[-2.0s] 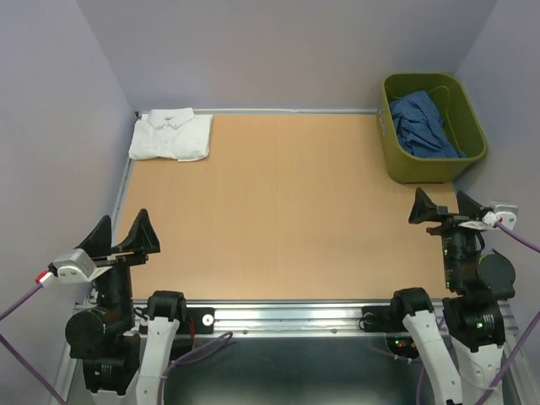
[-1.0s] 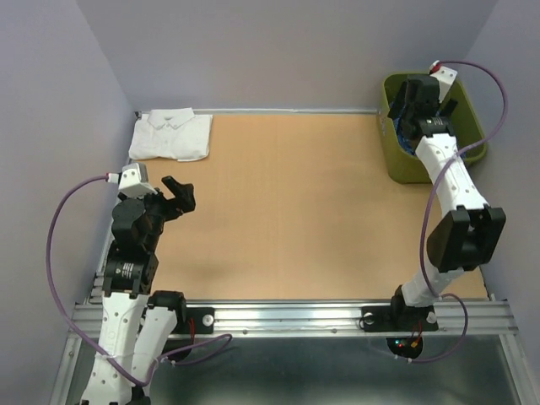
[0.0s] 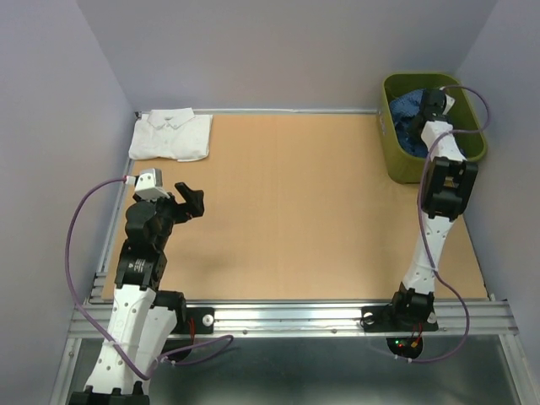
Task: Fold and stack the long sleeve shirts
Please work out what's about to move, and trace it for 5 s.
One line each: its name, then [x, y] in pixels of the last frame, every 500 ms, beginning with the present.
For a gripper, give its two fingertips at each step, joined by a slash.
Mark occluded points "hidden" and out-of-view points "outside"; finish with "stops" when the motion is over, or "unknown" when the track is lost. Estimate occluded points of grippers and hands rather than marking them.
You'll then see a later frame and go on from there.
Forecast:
blue checked long sleeve shirt: [421, 127] [418, 96] [368, 81] [276, 186] [268, 197] [268, 197] [268, 197] [267, 197] [268, 193] [277, 173] [285, 153]
robot's left gripper: [174, 196]/[201, 191] [173, 196]/[200, 191] [173, 195]/[200, 191] [178, 198]/[205, 194] [210, 211]/[230, 205] [249, 230]/[267, 227] [251, 226]/[265, 223] [252, 225]/[262, 223] [253, 224]/[258, 222] [260, 207]/[260, 207] [284, 94]/[284, 94]
robot's right gripper: [416, 136]/[416, 136] [454, 63]/[455, 64] [374, 28]/[376, 28] [297, 182]/[320, 177] [316, 204]/[342, 203] [312, 225]/[326, 225] [300, 232]/[310, 232] [297, 237]/[307, 237] [293, 233]/[300, 233] [300, 222]/[300, 222] [326, 131]/[326, 131]

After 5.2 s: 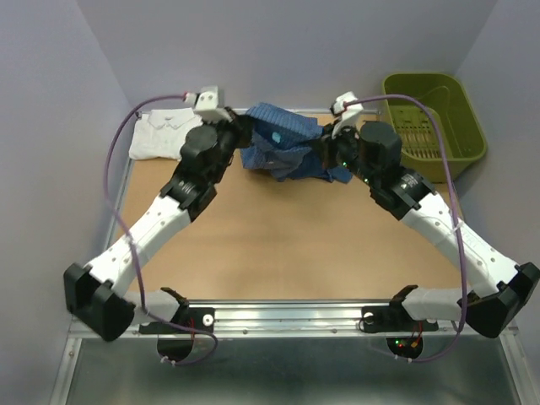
blue checked long sleeve shirt: [289, 145] [273, 172] [267, 194] [267, 194] [266, 195] [260, 199] [253, 206] stops
robot's left gripper: [250, 115]/[250, 115] [171, 206]/[177, 197] [187, 201]/[208, 189] [223, 204]/[246, 197] [215, 205]/[235, 193] [220, 182]/[239, 171] [223, 152]/[245, 144] [233, 172]/[258, 168] [261, 218]/[284, 222] [272, 217]/[289, 221] [272, 221]/[277, 223]
robot's right gripper: [308, 141]/[308, 141] [242, 284]/[250, 266] [303, 192]/[329, 187] [347, 187]/[370, 193] [349, 199]/[350, 199] [329, 232]/[329, 232] [280, 284]/[294, 273] [312, 214]/[332, 212] [312, 219]/[328, 221] [315, 217]/[328, 222] [311, 218]/[322, 224]

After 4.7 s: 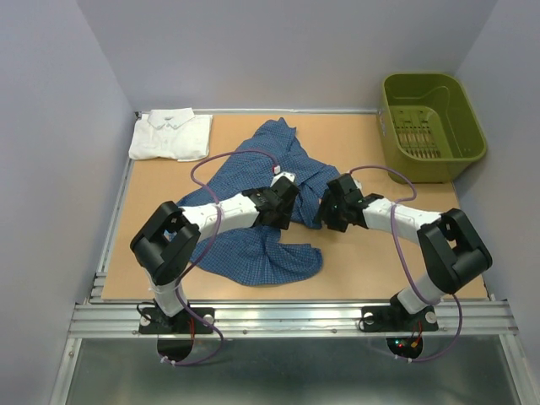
blue checked long sleeve shirt: [251, 208] [251, 208] [257, 208] [277, 222] [289, 231] [289, 231] [289, 231] [289, 231] [289, 229] [281, 220] [272, 208]
robot's left gripper: [269, 220]/[284, 224] [273, 222]/[273, 222] [266, 216]/[266, 216] [274, 241]/[274, 241] [269, 250]/[287, 264] [293, 208]/[311, 224] [299, 212]/[312, 225] [306, 216]/[319, 230] [306, 216]/[306, 216] [260, 146]/[260, 146] [216, 110]/[216, 110]
robot's right gripper: [315, 220]/[328, 225] [312, 221]/[316, 223] [351, 181]/[351, 181] [370, 175]/[370, 175] [376, 200]/[396, 208] [355, 221]/[373, 230] [350, 231]/[367, 241] [349, 233]/[366, 242] stops

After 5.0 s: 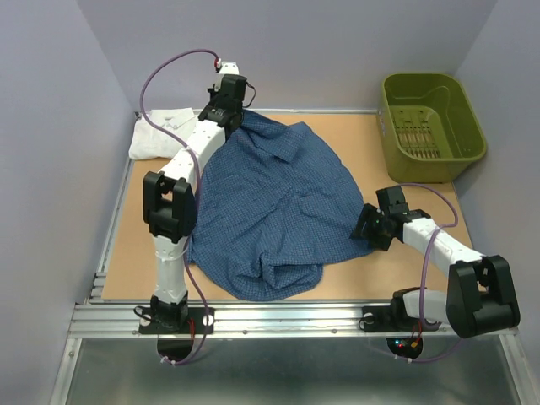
blue checked long sleeve shirt: [272, 208] [272, 208] [272, 208] [276, 207] [284, 207] [291, 206] [292, 206] [289, 208] [285, 212] stops
robot's left gripper: [216, 110]/[216, 110] [204, 122]/[225, 119] [196, 189]/[218, 183] [194, 217]/[213, 208] [201, 202]/[219, 195] [206, 166]/[225, 162] [204, 206]/[222, 198] [204, 212]/[218, 206] [194, 197]/[208, 192] [194, 196]/[209, 190] [198, 218]/[211, 212]
robot's right gripper: [350, 237]/[367, 245] [352, 224]/[369, 231] [337, 204]/[354, 209] [323, 199]/[340, 204] [349, 196]/[364, 206] [359, 197]/[376, 207] [313, 212]/[332, 211] [285, 255]/[303, 247] [263, 263]/[280, 252] [322, 164]/[336, 164] [330, 172]/[340, 174]

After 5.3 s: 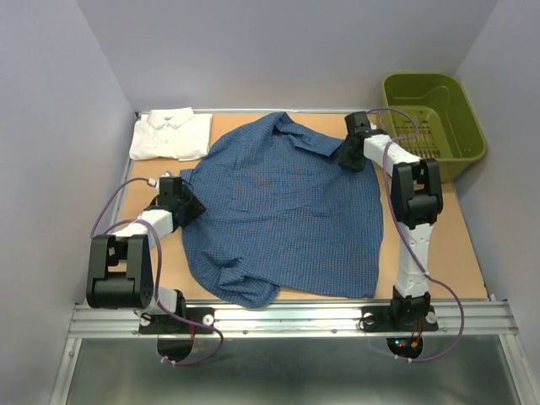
blue checked long sleeve shirt: [283, 212] [283, 211] [283, 211] [283, 210] [283, 210] [283, 210] [283, 204] [282, 193] [283, 187] stops
robot's left gripper: [193, 218]/[203, 210] [184, 226]/[198, 215] [179, 216]/[196, 206] [180, 215]/[198, 206] [183, 215]/[201, 207] [185, 221]/[204, 212] [190, 228]/[206, 218] [194, 209]/[209, 199] [186, 194]/[203, 183] [190, 239]/[203, 228] [192, 238]/[201, 230]
robot's right gripper: [345, 167]/[355, 170] [342, 162]/[356, 166] [312, 153]/[328, 156] [325, 136]/[336, 138] [331, 117]/[347, 120] [342, 166]/[359, 172] [349, 223]/[366, 229] [348, 193]/[365, 198] [352, 181]/[373, 187] [361, 217]/[379, 224] [363, 225]/[379, 231]

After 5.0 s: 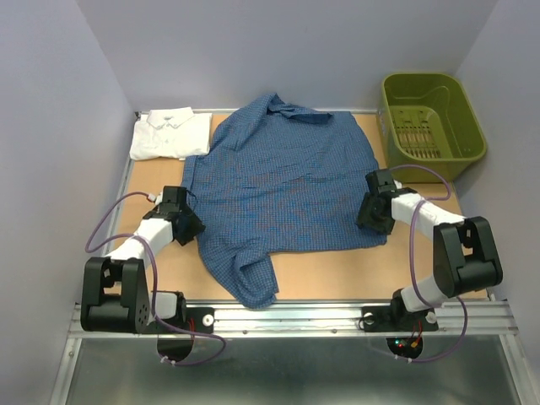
robot's left gripper: [192, 238]/[201, 230] [188, 229]/[197, 223] [194, 222]/[195, 221] [185, 220]/[190, 217] [187, 243]/[200, 234] [193, 251]/[205, 241] [194, 253]/[206, 242] [199, 257]/[210, 247] [205, 259]/[214, 251] [207, 252]/[207, 252] [197, 241]/[197, 241]
robot's right gripper: [363, 226]/[379, 232] [363, 214]/[380, 221] [364, 211]/[382, 218] [367, 214]/[387, 223] [370, 232]/[392, 245] [374, 240]/[390, 252] [376, 242]/[388, 251] [382, 245]/[382, 245] [382, 244]/[382, 244] [383, 243]/[383, 243] [392, 223]/[392, 223]

